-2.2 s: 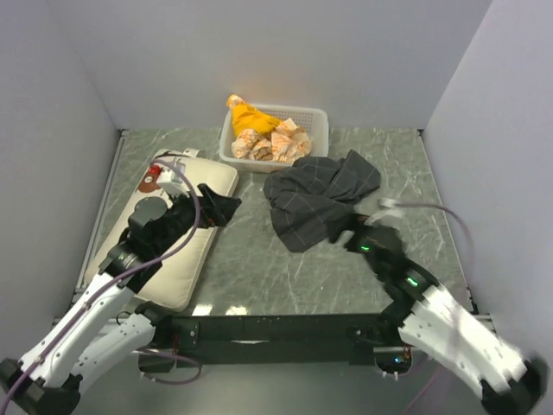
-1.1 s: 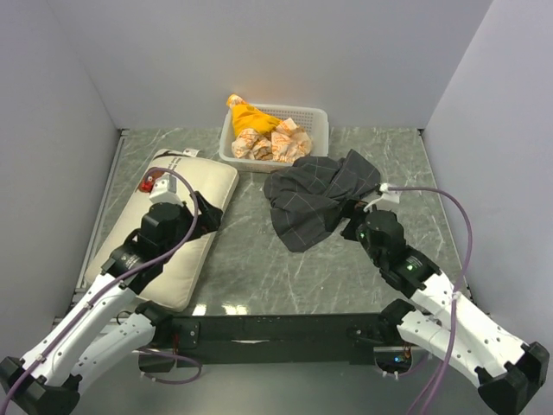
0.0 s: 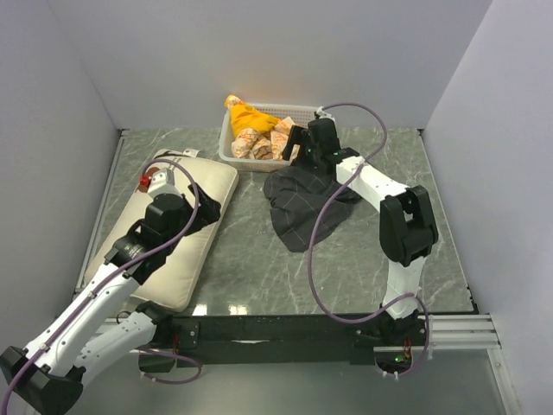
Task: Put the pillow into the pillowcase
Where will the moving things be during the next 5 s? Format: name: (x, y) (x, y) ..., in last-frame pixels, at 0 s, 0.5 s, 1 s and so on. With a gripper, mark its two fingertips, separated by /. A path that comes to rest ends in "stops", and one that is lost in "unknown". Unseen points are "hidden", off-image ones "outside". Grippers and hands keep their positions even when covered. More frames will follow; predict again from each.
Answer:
dark gray checked pillowcase: (316, 195) (317, 196) (318, 196) (316, 203) (292, 200) (260, 191) (258, 194) (257, 195) (256, 195) (275, 164) (301, 163)
robot's left gripper: (191, 217)/(218, 204) (213, 209)/(237, 198) (251, 199)/(273, 190) (290, 182)/(298, 178) (283, 157)/(283, 157) (250, 152)/(250, 152) (243, 160)/(243, 160) (242, 164)/(242, 164) (240, 164)/(240, 164) (227, 143)/(227, 143) (241, 146)/(244, 146)
robot's right gripper: (283, 154)/(307, 161) (291, 174)/(317, 179) (313, 173)/(314, 173) (321, 171)/(323, 171) (334, 176)/(340, 178) (320, 175)/(336, 179) (284, 220)/(302, 222) (284, 200)/(300, 210) (290, 204)/(297, 210) (343, 149)/(343, 149) (394, 131)/(394, 131)

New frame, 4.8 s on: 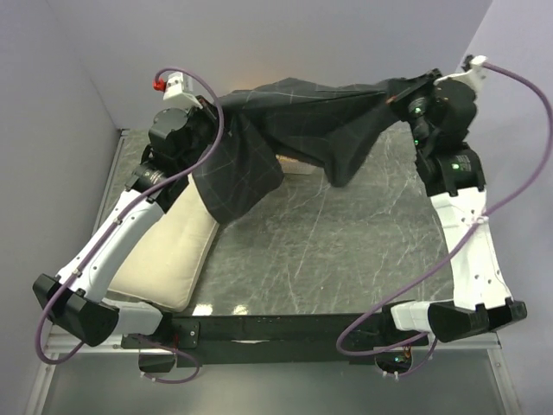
dark gray checked pillowcase: (292, 135) (311, 196) (315, 206) (317, 206) (311, 219) (307, 231) (307, 234) (322, 230) (323, 231) (323, 231) (327, 229)
robot's left gripper: (229, 111)/(229, 111) (231, 228)/(249, 223) (225, 230)/(244, 216) (255, 225)/(258, 224) (243, 265)/(243, 265) (242, 297)/(242, 297) (246, 298)/(246, 298) (255, 290)/(255, 290) (254, 297)/(258, 296) (233, 282)/(253, 274) (234, 255)/(249, 249)
robot's right gripper: (393, 83)/(393, 83) (372, 211)/(382, 221) (328, 209)/(344, 219) (310, 220)/(329, 228) (299, 239)/(319, 244) (291, 218)/(313, 225) (277, 204)/(300, 209) (348, 199)/(348, 199) (314, 189)/(332, 193) (264, 213)/(281, 210) (267, 222)/(274, 221)

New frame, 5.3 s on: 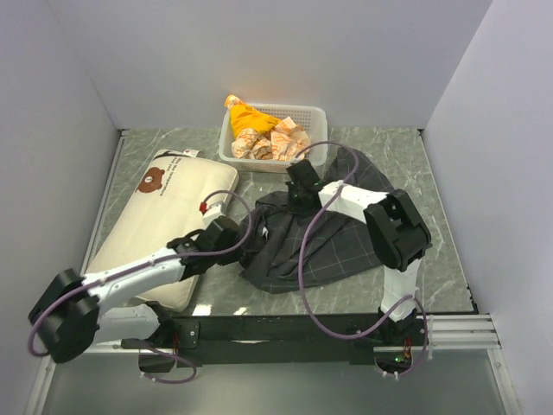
dark gray checked pillowcase: (329, 227) (330, 228) (329, 229) (333, 228) (337, 227) (337, 227) (337, 227) (337, 226) (339, 225) stops
robot's left gripper: (242, 251)/(242, 251) (221, 248)/(221, 248) (222, 253)/(222, 253) (236, 265)/(252, 264) (251, 265)/(269, 268) (256, 264)/(256, 264) (250, 269)/(265, 272) (260, 272)/(276, 278) (265, 266)/(265, 266) (270, 270)/(285, 278) (283, 272)/(286, 273)
robot's right gripper: (291, 212)/(291, 212) (317, 199)/(317, 199) (315, 171)/(321, 172) (306, 232)/(324, 233) (290, 270)/(307, 268) (282, 278)/(301, 275) (290, 279)/(294, 278) (293, 277)/(294, 277) (303, 278)/(304, 278) (308, 277)/(308, 277) (316, 276)/(316, 276)

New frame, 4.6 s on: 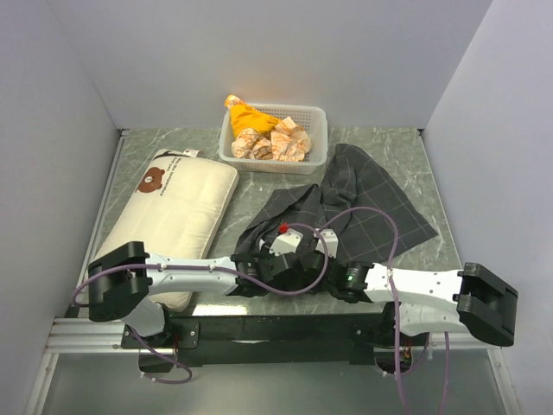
dark gray checked pillowcase: (340, 223) (341, 223) (339, 226) (344, 232) (342, 240) (341, 242) (338, 240) (333, 242) (340, 240) (347, 239) (350, 238)
robot's left gripper: (271, 269)/(286, 276) (283, 275)/(284, 275) (249, 263)/(249, 263) (276, 311)/(276, 311) (275, 273)/(294, 277) (272, 232)/(297, 234) (269, 218)/(269, 218) (268, 216)/(268, 216) (258, 204)/(259, 204) (248, 195)/(261, 192) (265, 257)/(280, 258)
robot's right gripper: (310, 278)/(311, 278) (315, 274)/(316, 274) (325, 273)/(325, 273) (345, 252)/(351, 255) (317, 227)/(330, 229) (311, 231)/(325, 235) (338, 218)/(354, 229) (334, 185)/(354, 198) (389, 193)/(389, 193) (373, 165)/(390, 178) (308, 228)/(320, 227)

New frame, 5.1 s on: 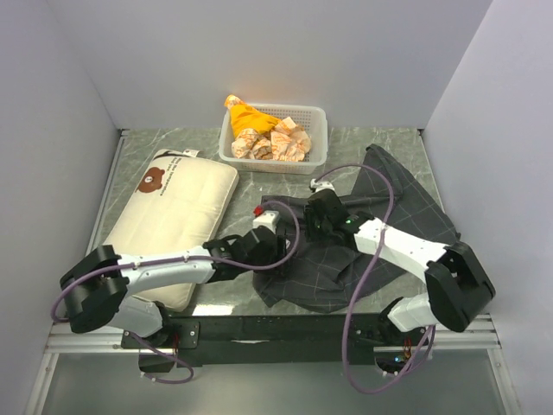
robot's left gripper: (271, 262)/(288, 264) (277, 258)/(290, 262) (279, 254)/(279, 254) (276, 268)/(276, 268) (281, 285)/(283, 286) (284, 288)/(286, 289) (285, 290)/(288, 291) (273, 279)/(289, 283) (201, 209)/(219, 185) (171, 187)/(176, 163) (170, 180)/(170, 180)
robot's right gripper: (306, 234)/(317, 233) (310, 236)/(321, 235) (305, 237)/(320, 236) (311, 248)/(314, 248) (307, 247)/(314, 247) (295, 250)/(309, 248) (292, 249)/(300, 249) (297, 240)/(297, 240) stops

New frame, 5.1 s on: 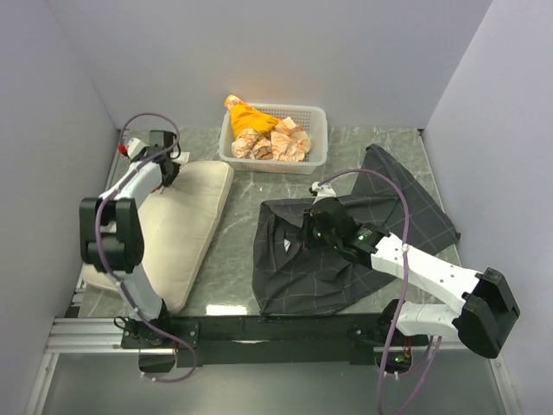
cream pillow with bear print: (160, 231) (178, 241) (189, 247) (195, 249) (205, 254) (212, 261) (215, 260) (220, 243) (225, 233) (223, 233) (220, 233)
robot's left gripper: (170, 178)/(170, 178) (186, 189)/(186, 189) (217, 207)/(217, 207) (230, 213)/(230, 213) (247, 229)/(247, 229) (255, 240)/(255, 240) (266, 250)/(266, 250) (268, 213)/(268, 213) (274, 213)/(281, 212) (251, 218)/(272, 213) (254, 258)/(279, 261)
robot's right gripper: (298, 237)/(298, 237) (298, 237)/(298, 237) (297, 239)/(297, 239) (296, 234)/(296, 234) (294, 220)/(294, 220) (296, 216)/(296, 216) (294, 217)/(294, 217) (289, 231)/(289, 231) (279, 213)/(288, 212) (305, 246)/(320, 245) (300, 264)/(313, 262)

